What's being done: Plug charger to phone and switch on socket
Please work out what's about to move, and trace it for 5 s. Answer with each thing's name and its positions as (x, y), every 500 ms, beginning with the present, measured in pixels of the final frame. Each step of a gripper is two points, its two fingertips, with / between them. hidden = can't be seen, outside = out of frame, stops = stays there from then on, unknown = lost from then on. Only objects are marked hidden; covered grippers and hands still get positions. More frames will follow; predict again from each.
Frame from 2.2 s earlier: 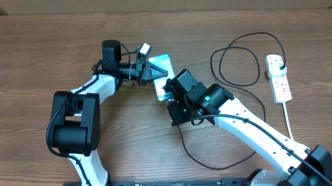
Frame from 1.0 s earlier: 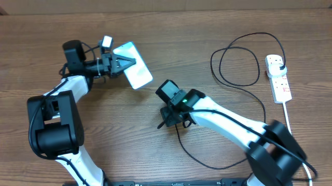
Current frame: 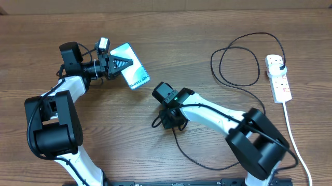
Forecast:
Galaxy smartphone: (130, 66) (147, 70) (148, 71) (149, 72) (154, 75) (168, 83) stops
robot's left gripper: (132, 62)/(132, 62) (148, 66)/(148, 66) (151, 68)/(151, 68) (151, 68)/(151, 68) (154, 69)/(154, 69) (170, 79)/(170, 79) stops
robot's right gripper: (171, 122)/(171, 122) (166, 124)/(166, 124) (169, 117)/(169, 117) (167, 117)/(167, 117) (178, 122)/(178, 122) (180, 130)/(180, 130) (177, 128)/(177, 128) stops

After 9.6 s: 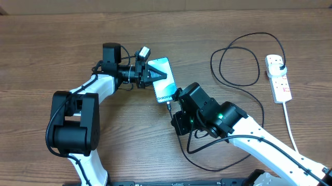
robot's left gripper: (166, 76)/(166, 76) (166, 76)/(166, 76) (166, 76)/(166, 76) (166, 76)/(166, 76) (166, 76)/(166, 76) (166, 76)/(166, 76) (166, 76)/(166, 76) (166, 76)/(166, 76) (166, 76)/(166, 76) (166, 73)/(166, 73) (174, 81)/(174, 81)
robot's right gripper: (174, 123)/(174, 123) (174, 124)/(174, 124) (175, 123)/(175, 123) (174, 122)/(174, 122) (173, 122)/(173, 122) (176, 120)/(176, 120) (174, 118)/(179, 116) (169, 115)/(176, 113) (171, 111)/(171, 111) (168, 107)/(168, 107) (159, 100)/(183, 89)

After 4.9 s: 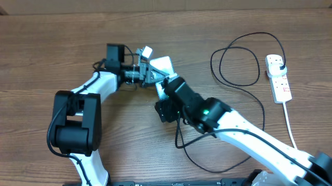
Galaxy smartphone: (164, 80) (167, 82) (170, 84) (173, 94) stops
robot's left gripper: (170, 78)/(170, 78) (196, 80)/(196, 80) (171, 82)/(171, 82) (171, 92)/(175, 90) (166, 90)/(172, 89) (147, 84)/(167, 81) (110, 60)/(138, 61) (84, 101)/(116, 100) (79, 109)/(111, 107) (73, 113)/(107, 111) (69, 117)/(104, 114)
robot's right gripper: (158, 106)/(177, 97) (208, 105)/(239, 96) (218, 105)/(249, 103) (218, 104)/(249, 102) (218, 104)/(249, 102) (219, 91)/(233, 92) (265, 84)/(265, 84) (294, 82)/(294, 82) (288, 79)/(288, 79) (287, 77)/(287, 77) (283, 79)/(283, 79)

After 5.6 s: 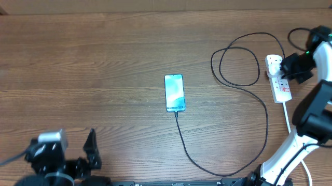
robot's left gripper: (55, 134)/(93, 130) (46, 152)/(85, 145) (45, 180)/(83, 170) (45, 185)/(84, 175) (49, 150)/(84, 142) (78, 109)/(106, 105) (87, 110)/(113, 108) stops
robot's right gripper: (284, 78)/(284, 78) outside outside outside (311, 149)/(311, 149) outside outside outside outside outside outside

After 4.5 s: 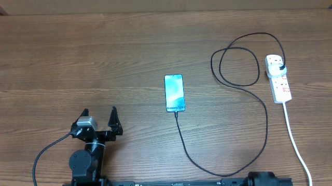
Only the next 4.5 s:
robot's right gripper: outside outside (244, 118)/(277, 103) (233, 105)/(261, 98) (238, 102)/(266, 98) (237, 104)/(263, 103) stops

